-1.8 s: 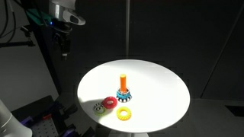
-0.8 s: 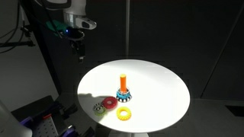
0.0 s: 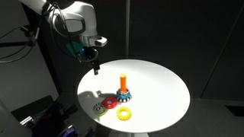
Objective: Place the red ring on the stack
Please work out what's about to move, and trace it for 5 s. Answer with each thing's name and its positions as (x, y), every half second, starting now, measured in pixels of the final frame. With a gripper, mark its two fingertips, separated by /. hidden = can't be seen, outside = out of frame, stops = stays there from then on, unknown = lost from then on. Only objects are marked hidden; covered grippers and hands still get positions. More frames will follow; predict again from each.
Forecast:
gripper: (96, 74)/(91, 68) (101, 85)/(96, 78) (103, 89)/(98, 82) (103, 89)/(98, 82) (104, 93)/(99, 85) (107, 96)/(102, 89) (110, 99)/(105, 92) (110, 101)/(106, 94) (111, 101)/(106, 94) (111, 101)/(108, 96) (110, 100)/(109, 98)

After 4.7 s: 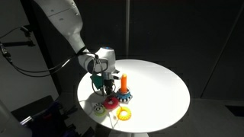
red ring: (111, 103) (111, 102) (113, 95) (115, 87) (116, 76) (120, 70) (123, 70) (125, 71) (124, 72) (124, 73) (125, 75)
gripper: (110, 100)/(108, 98) (111, 99)/(109, 97) (113, 93)/(111, 91) (114, 85)/(112, 82) (115, 75)/(114, 72) (119, 69)/(117, 67) (123, 68)/(122, 66) (125, 69)/(124, 67) (123, 71)/(122, 69) (124, 72)/(123, 70) (125, 74)/(124, 71)

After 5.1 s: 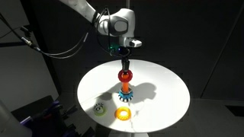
gripper: (125, 74)/(124, 71) (126, 75)/(124, 69) (126, 74)/(124, 69) (127, 73)/(125, 67) (127, 72)/(125, 66) (127, 73)/(124, 67) (127, 73)/(124, 67) (127, 72)/(124, 66) (127, 72)/(124, 66) (126, 72)/(123, 65) (125, 71)/(121, 65)

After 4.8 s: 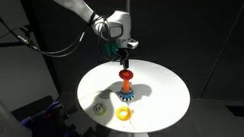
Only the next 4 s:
red ring: (126, 75) (127, 75) (127, 75) (127, 76) (127, 87) stops
gripper: (125, 72)/(122, 65) (124, 71)/(121, 64) (124, 71)/(120, 64) (123, 72)/(120, 65) (123, 73)/(119, 66) (120, 74)/(117, 68) (116, 74)/(111, 69) (107, 69)/(101, 65) (104, 65)/(96, 61)

